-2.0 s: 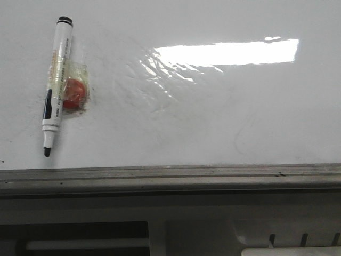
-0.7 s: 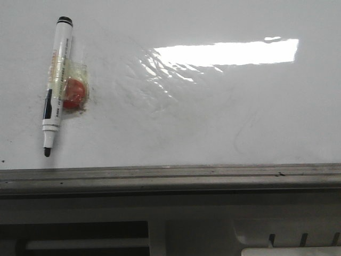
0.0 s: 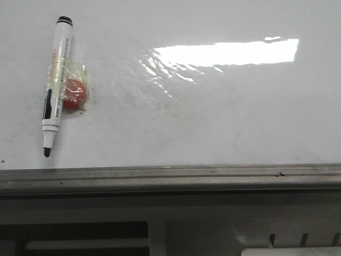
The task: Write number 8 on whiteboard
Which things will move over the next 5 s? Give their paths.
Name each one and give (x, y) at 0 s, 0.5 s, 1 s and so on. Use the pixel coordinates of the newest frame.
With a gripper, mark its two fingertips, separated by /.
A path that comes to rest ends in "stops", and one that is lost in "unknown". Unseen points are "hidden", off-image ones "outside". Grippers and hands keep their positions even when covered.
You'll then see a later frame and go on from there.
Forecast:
white marker with taped red magnet: (59, 86) (59, 86) (59, 86) (59, 86) (59, 86) (59, 86) (59, 86) (59, 86) (61, 85) (76, 79) (94, 75)
left gripper: outside outside outside outside outside outside outside (56, 104)/(42, 98) (71, 108)/(54, 99) (72, 110)/(54, 100) (90, 108)/(73, 91)

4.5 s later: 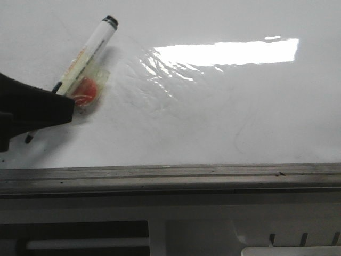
white marker with taped red magnet: (76, 79) (94, 75) (112, 71) (131, 67) (124, 11) (145, 0) (151, 27) (155, 30) (140, 2) (116, 0) (112, 15)
left gripper: (72, 110)/(54, 100) (90, 108)/(73, 91) (107, 105)/(92, 82) (125, 103)/(110, 73) outside outside outside outside outside (20, 6)/(3, 0) (96, 52)/(76, 24)
right gripper: outside outside outside (140, 41)/(156, 42) outside outside outside (158, 28)/(176, 30) outside outside outside

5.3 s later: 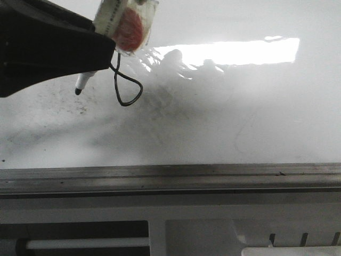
white marker with taped red magnet: (111, 20) (109, 20) (71, 45) (47, 62) stops
left gripper: (112, 54)/(93, 29) (110, 51)/(91, 29) (76, 68)/(56, 65) (54, 79)/(32, 90) (59, 71)/(19, 97) outside outside outside outside outside outside
right gripper: outside (150, 5)/(115, 0) (157, 12)/(109, 4) (162, 17)/(106, 6) (160, 17)/(108, 6) outside outside outside outside outside outside

